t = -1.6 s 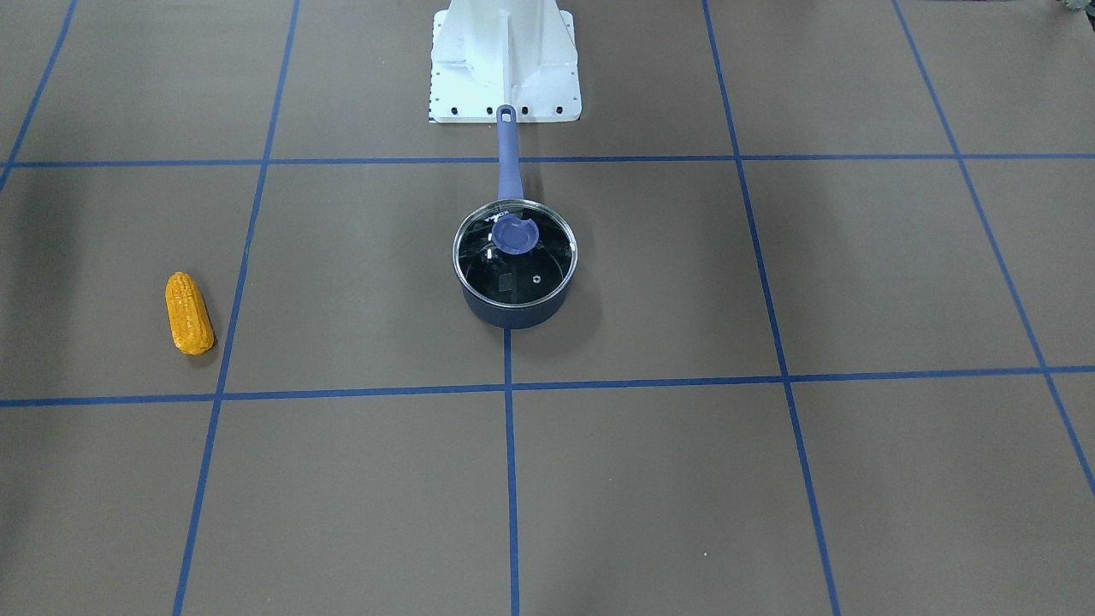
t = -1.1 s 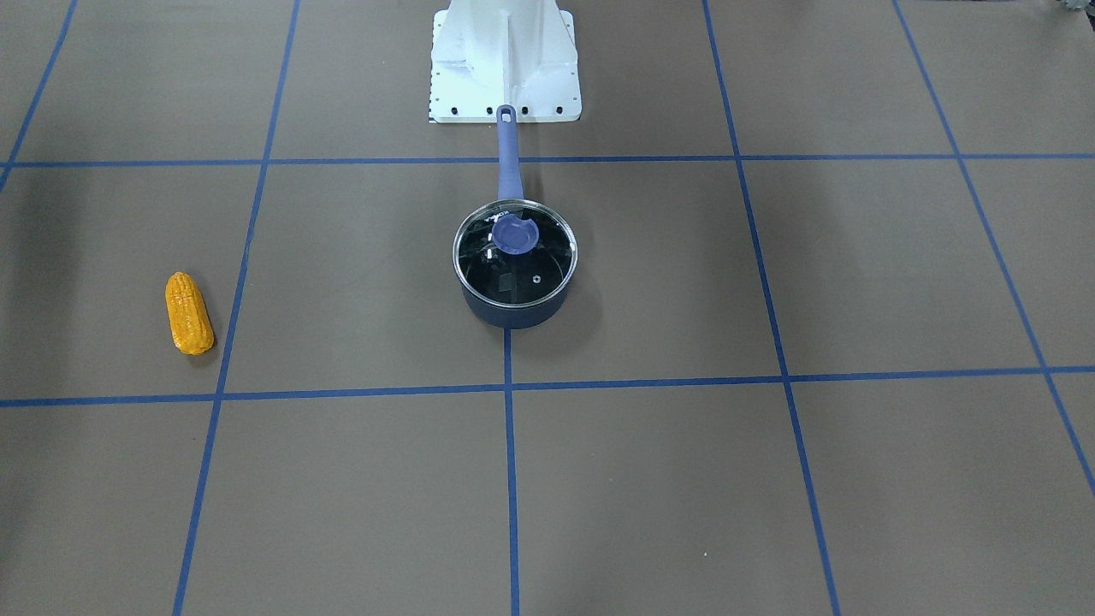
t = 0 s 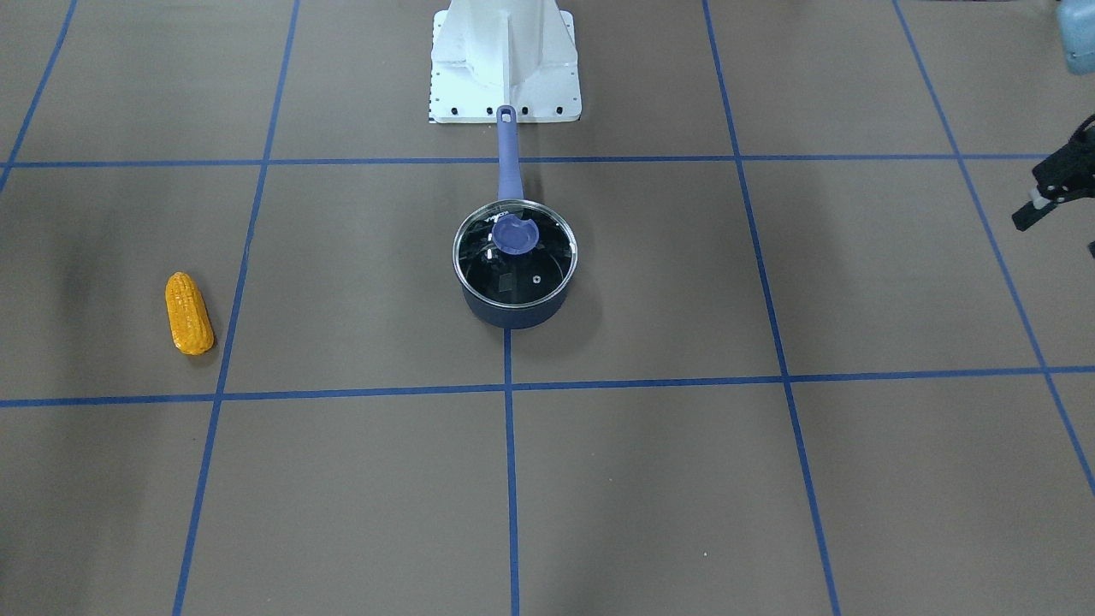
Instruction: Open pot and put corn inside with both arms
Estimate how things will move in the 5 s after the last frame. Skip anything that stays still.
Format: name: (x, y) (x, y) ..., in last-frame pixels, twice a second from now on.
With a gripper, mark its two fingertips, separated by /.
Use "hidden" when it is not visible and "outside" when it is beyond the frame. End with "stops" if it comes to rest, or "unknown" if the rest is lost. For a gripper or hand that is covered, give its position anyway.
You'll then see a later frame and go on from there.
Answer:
yellow corn cob: (188, 313) (188, 313) (188, 313) (188, 313) (188, 313) (189, 314) (190, 315) (192, 317) (187, 320) (170, 325) (159, 329)
robot's left gripper: (1093, 255)/(1023, 227) (929, 240)/(860, 217) (802, 235)/(733, 216) (685, 215)/(612, 202) (611, 222)/(537, 213) (575, 238)/(501, 232) (562, 247)/(493, 242) (557, 250)/(489, 245) stops
robot's right gripper: outside (105, 318)/(31, 336) (162, 314)/(92, 334) (194, 316)/(126, 337) (208, 321)/(143, 343) (221, 315)/(160, 335) (221, 311)/(171, 329) (217, 312)/(183, 325) (208, 316)/(180, 326) (184, 324)/(155, 333) (179, 325)/(150, 335)

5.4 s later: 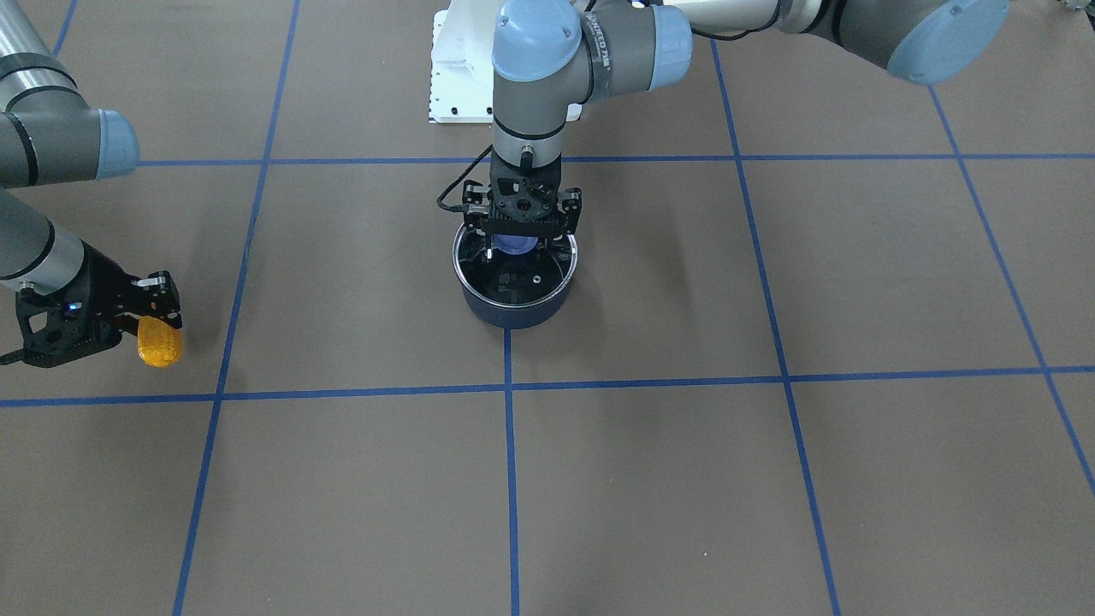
yellow corn cob: (157, 329) (165, 331) (173, 333) (187, 335) (244, 326) (337, 306) (395, 293) (431, 282) (467, 271) (489, 266) (497, 275)
glass lid with blue knob: (515, 252) (536, 249) (556, 246) (615, 248) (722, 270) (850, 307) (905, 311) (917, 297) (926, 286) stops
robot's left gripper: (546, 249)/(493, 244) (541, 248)/(496, 244) (550, 235)/(503, 227) (665, 244)/(617, 231) (788, 268)/(741, 251) (902, 312)/(857, 291) (946, 317)/(905, 297) (959, 292)/(919, 273) (956, 289)/(916, 271) stops
robot's right gripper: (179, 325)/(149, 335) (179, 325)/(149, 334) (190, 328)/(159, 337) (218, 326)/(185, 334) (273, 321)/(239, 328) (364, 303)/(331, 308) (441, 278)/(409, 282) (477, 269)/(446, 272) (495, 264)/(465, 267) (510, 250)/(482, 253) (523, 252)/(492, 256)

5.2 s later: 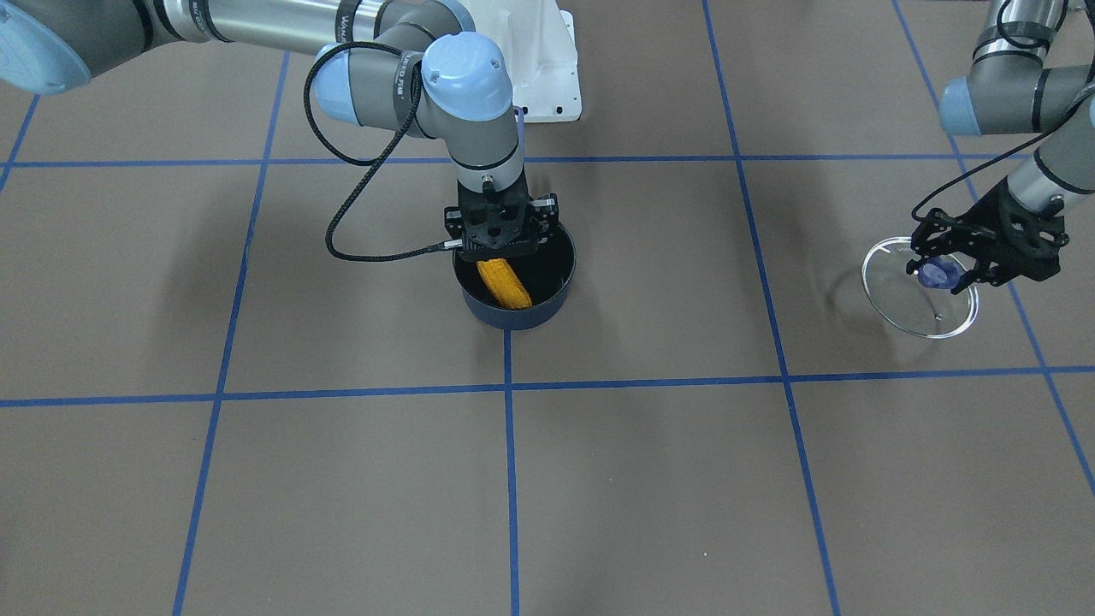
glass lid with blue knob: (919, 287) (908, 289) (897, 291) (889, 293) stops
robot's left gripper: (950, 290)/(910, 271) (945, 290)/(905, 272) (922, 294)/(883, 276) (919, 295)/(881, 277) (918, 297)/(878, 278) (921, 296)/(869, 271) (942, 298)/(886, 271) (1050, 305)/(987, 275) outside/(1068, 274) outside/(1091, 283) outside
robot's right gripper: (535, 253)/(489, 259) (540, 261)/(475, 269) (527, 270)/(458, 279) (522, 268)/(452, 278) (520, 266)/(447, 277) (483, 279)/(409, 289) (261, 340)/(181, 352) (47, 355)/outside outside outside outside

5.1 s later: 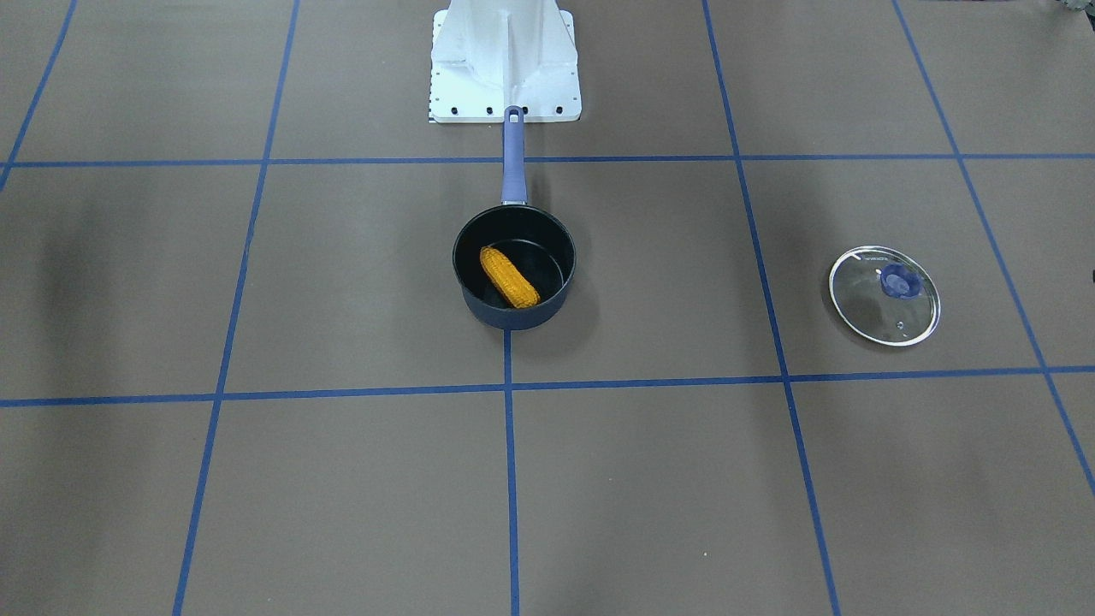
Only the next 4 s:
robot's left gripper: outside outside outside outside/(1091, 244) outside/(1081, 215) outside/(1081, 215) outside/(1085, 230) stops

